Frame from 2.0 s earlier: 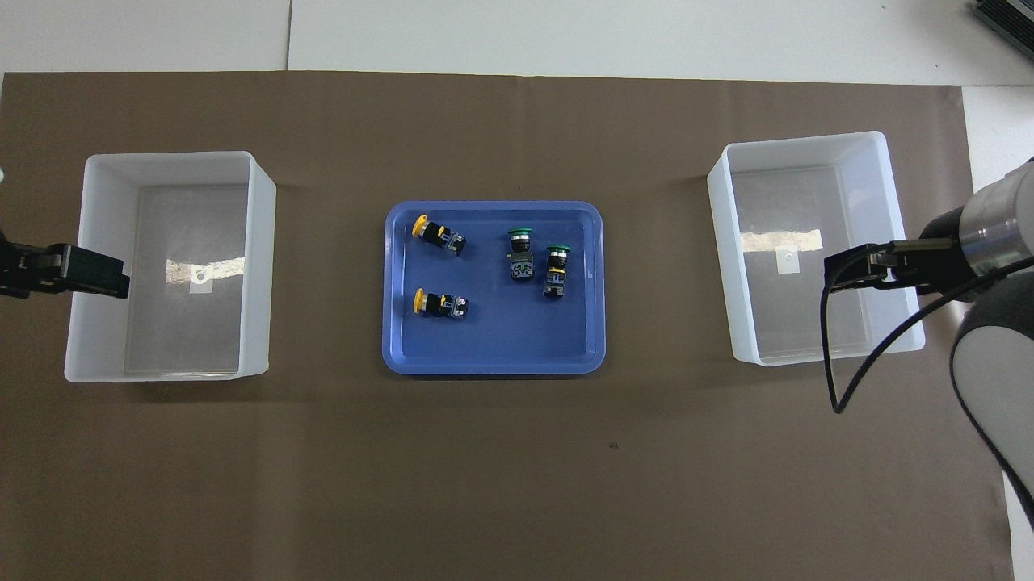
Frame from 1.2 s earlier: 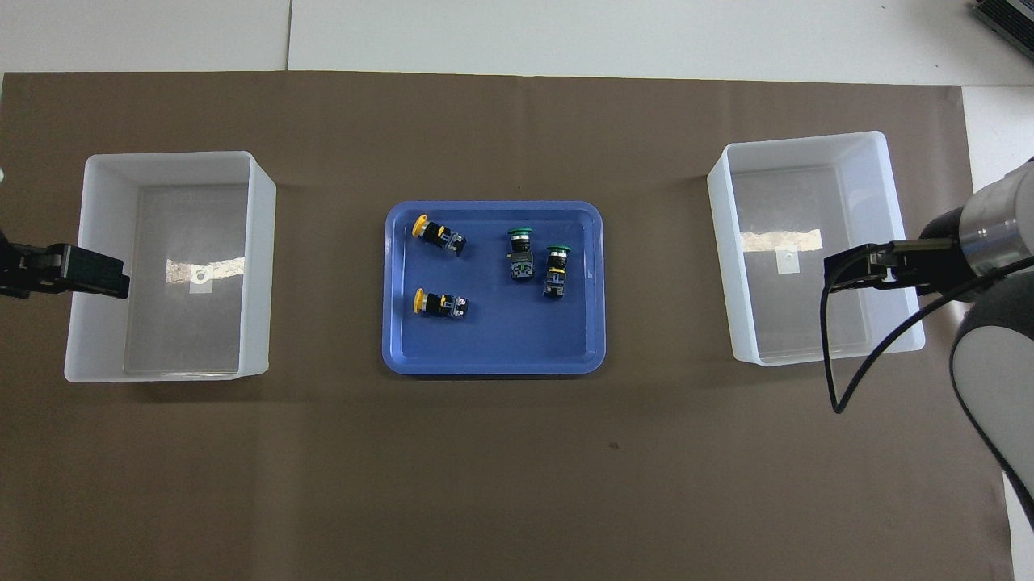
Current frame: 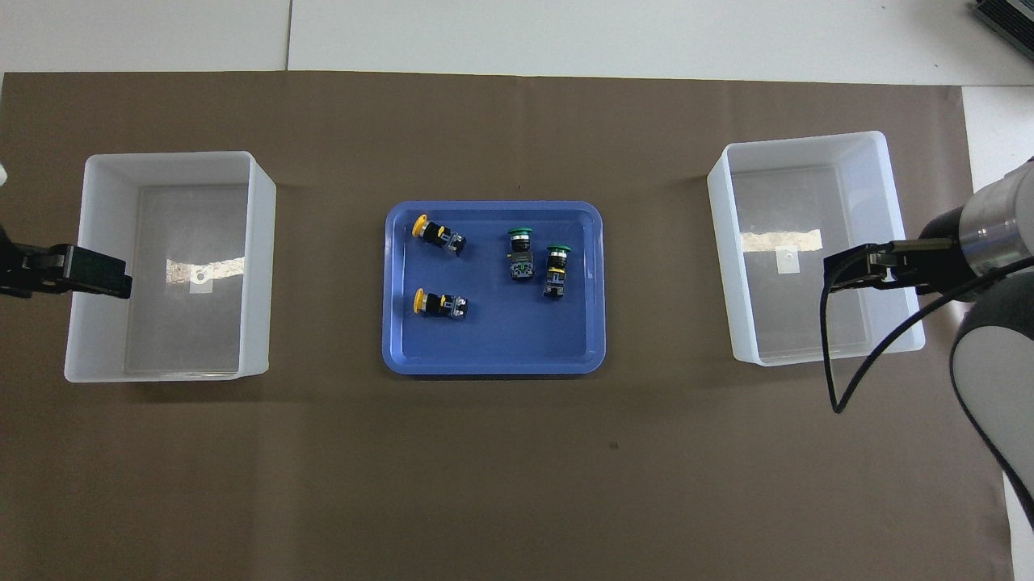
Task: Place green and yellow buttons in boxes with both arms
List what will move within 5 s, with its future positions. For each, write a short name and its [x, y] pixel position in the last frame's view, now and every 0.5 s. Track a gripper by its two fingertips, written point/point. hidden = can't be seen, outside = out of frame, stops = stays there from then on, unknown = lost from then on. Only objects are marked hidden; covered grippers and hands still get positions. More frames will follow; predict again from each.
green button: [556, 271] [556, 271] [556, 271] [556, 271] [556, 271] [556, 271] hidden hidden hidden [706, 203] [784, 196]
robot's left gripper: [119, 286]/[26, 287] [131, 287]/[37, 286] [136, 286]/[44, 285] [142, 293]/[51, 292] [153, 303]/[62, 301] [154, 305]/[64, 304] [221, 288]/[139, 312] [257, 267]/[190, 315] [281, 265]/[229, 328] [334, 246]/[301, 311] [389, 237]/[369, 297]
robot's right gripper: [915, 283]/[831, 281] [894, 263]/[812, 263] [794, 249]/[718, 246] [682, 248]/[614, 243] [630, 247]/[571, 241] [587, 267]/[538, 262] [585, 267]/[544, 264] [582, 273]/[547, 270] [573, 264]/[554, 262] [676, 222]/[654, 219] [807, 201]/[785, 201]

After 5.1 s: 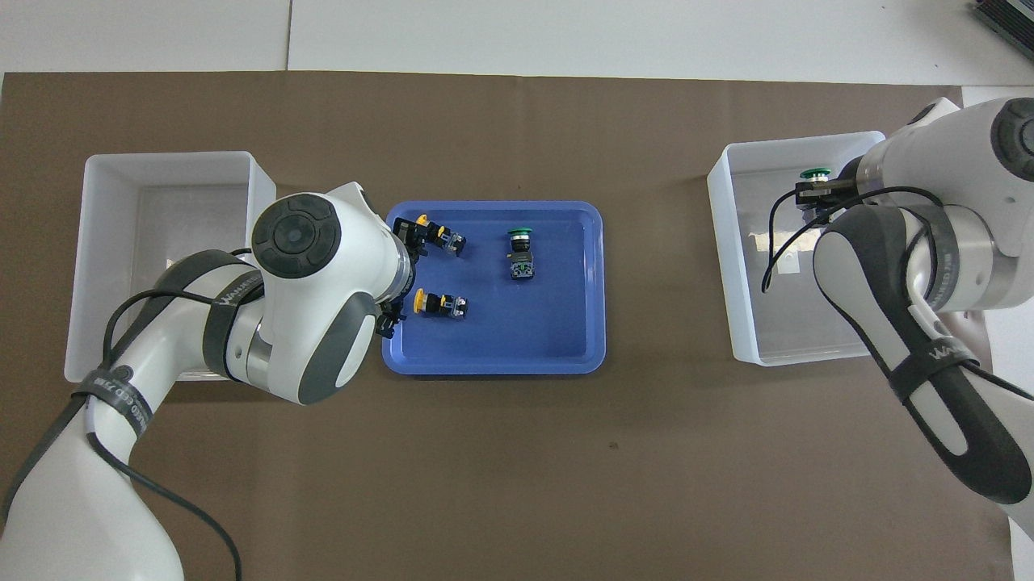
yellow button: [439, 303] [439, 303] [439, 303] [440, 304] [389, 287] [290, 258] [170, 251] [183, 288] [208, 298] stops
robot's left gripper: [414, 250]/[395, 308] [445, 274]/[428, 329] [446, 277]/[430, 329] [444, 295]/[437, 313] [421, 276]/[411, 295] [292, 236]/[276, 255] [165, 230]/[145, 244] [196, 278]/[177, 288] [225, 282]/[184, 302] [204, 248]/[146, 275] [237, 209]/[180, 248]
robot's right gripper: [823, 200]/[802, 201] [815, 193]/[796, 194] [808, 192]/[789, 193] [821, 186]/[773, 188] [849, 183]/[784, 186] [830, 195]/[761, 195] [720, 214]/[654, 211] [603, 224]/[544, 220] [552, 224]/[500, 221] [545, 248]/[502, 248] [534, 251]/[509, 250]

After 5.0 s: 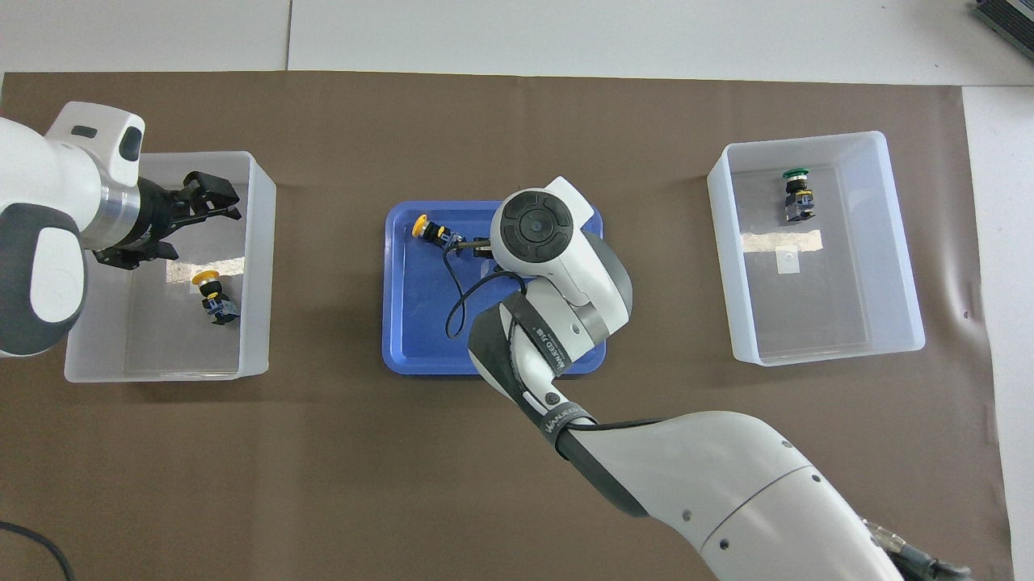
yellow button: [438, 236] [438, 236] [438, 236] [438, 236] hidden hidden hidden [283, 208] [200, 215] [153, 270] [167, 299]
green button: hidden hidden [724, 187] hidden hidden [780, 196] [779, 195] [772, 203] stops
robot's left gripper: [237, 209]/[180, 248] [342, 190]/[302, 241] [452, 215]/[419, 262] [453, 220]/[420, 265] [458, 232]/[423, 275] [454, 249]/[435, 270] [431, 235]/[416, 250] [298, 223]/[279, 239] [185, 261]/[163, 271] [179, 320]/[158, 328] [174, 318]/[154, 325]
robot's right gripper: [534, 251]/[509, 250] [628, 201]/[600, 196] [760, 183]/[731, 182] [793, 200]/[764, 203] [793, 200]/[766, 203] [787, 199]/[762, 201] [788, 194]/[762, 196] [794, 189]/[758, 192] [827, 174]/[766, 180] [910, 180]/[833, 184] [960, 231]/[874, 235]

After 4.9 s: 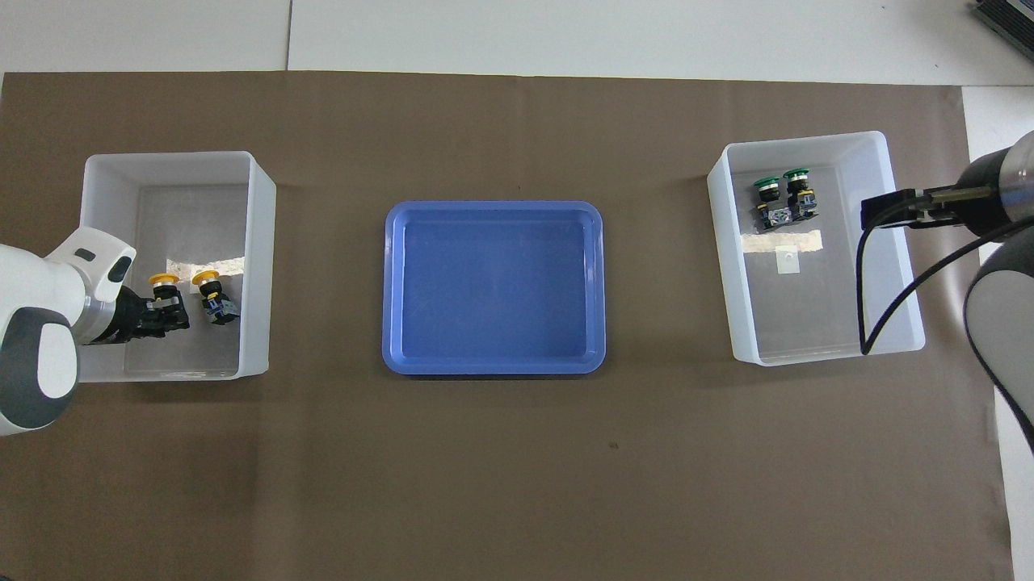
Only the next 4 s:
robot's left gripper: [176, 319]/[155, 326] [179, 311]/[141, 323] [173, 264]/[105, 278] [190, 273]/[114, 275] [172, 271]/[86, 268] [142, 267]/[50, 266] [139, 275]/[50, 276] [117, 273]/[23, 274] [116, 272]/[22, 273]
robot's right gripper: [958, 226]/[872, 230] [935, 259]/[853, 263] [931, 266]/[851, 273] [914, 267]/[834, 275] stops

